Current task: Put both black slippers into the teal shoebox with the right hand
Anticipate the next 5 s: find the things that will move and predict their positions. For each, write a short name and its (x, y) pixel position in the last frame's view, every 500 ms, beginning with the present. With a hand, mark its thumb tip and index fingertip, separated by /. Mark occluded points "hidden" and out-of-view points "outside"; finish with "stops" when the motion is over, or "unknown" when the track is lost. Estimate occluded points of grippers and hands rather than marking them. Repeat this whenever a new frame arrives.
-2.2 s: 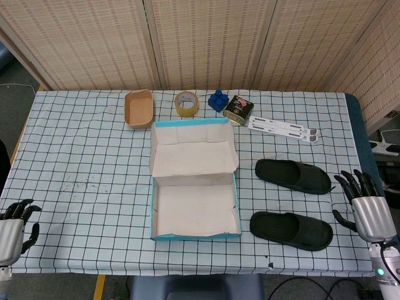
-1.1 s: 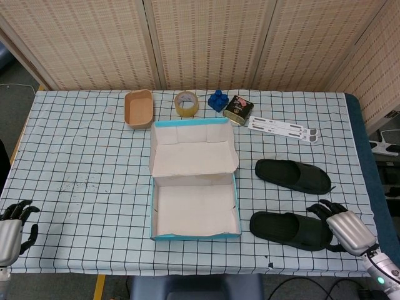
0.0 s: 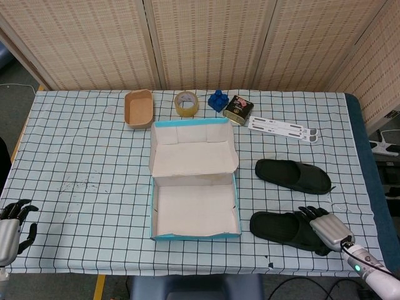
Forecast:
black slipper: (291, 231) (291, 231) (290, 230) (290, 228) (294, 220) (299, 210) (276, 206) (225, 211) (189, 212) (189, 219) (200, 218)
right robot hand: (316, 252)/(294, 212) (310, 251)/(291, 211) (305, 249)/(286, 210) (305, 244)/(287, 209) (310, 236)/(297, 204) (318, 226)/(308, 193) (297, 219)/(284, 188) (243, 221)/(228, 191) (206, 219)/(191, 191) (205, 225)/(189, 199) (215, 223)/(200, 197)

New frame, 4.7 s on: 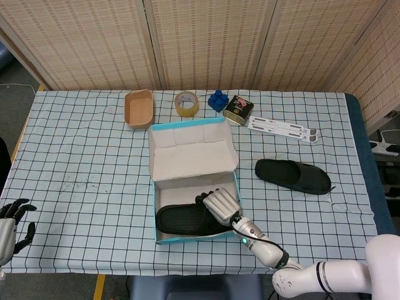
right robot hand: (211, 225)/(196, 199) (218, 222)/(203, 196) (219, 218)/(197, 189) (219, 213)/(197, 186) (221, 215)/(199, 190) (225, 214)/(199, 190) (240, 208)/(219, 173) (280, 193)/(267, 153) (300, 186)/(290, 149) (296, 189)/(288, 153) (290, 192)/(283, 156)

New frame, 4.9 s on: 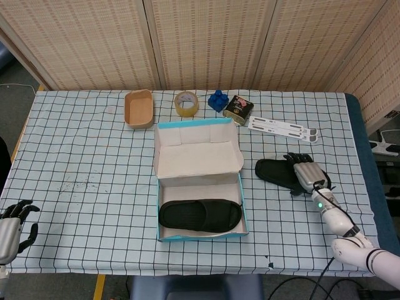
black slipper: (200, 216) (200, 216) (200, 216) (200, 216) (200, 216) (200, 216) (200, 216) (200, 216) (201, 217) (206, 219) (210, 219)
black slipper: (293, 176) (293, 176) (294, 175) (295, 173) (293, 166) (265, 168) (216, 180) (191, 182) (190, 184) (191, 191) (194, 194)
right robot hand: (291, 192)/(284, 156) (286, 191)/(281, 154) (288, 189)/(284, 156) (290, 186)/(288, 156) (289, 182)/(287, 152) (262, 188)/(258, 157) (213, 199)/(206, 172) (185, 200)/(176, 174) (185, 200)/(175, 175) (187, 206)/(178, 180) (192, 208)/(182, 179)

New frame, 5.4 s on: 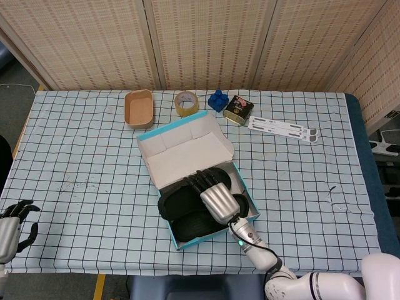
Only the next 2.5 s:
black slipper: (210, 218) (210, 218) (211, 218) (215, 216) (219, 214) (219, 214)
black slipper: (194, 194) (194, 194) (196, 193) (206, 189) (211, 187) (211, 187)
teal shoebox: (196, 179) (196, 179) (197, 179) (201, 177) (206, 175) (207, 175)
right robot hand: (195, 209)/(184, 178) (184, 217)/(177, 194) (182, 215)/(175, 195) (191, 211)/(186, 193) (196, 211)/(190, 194) (199, 213)/(193, 192)

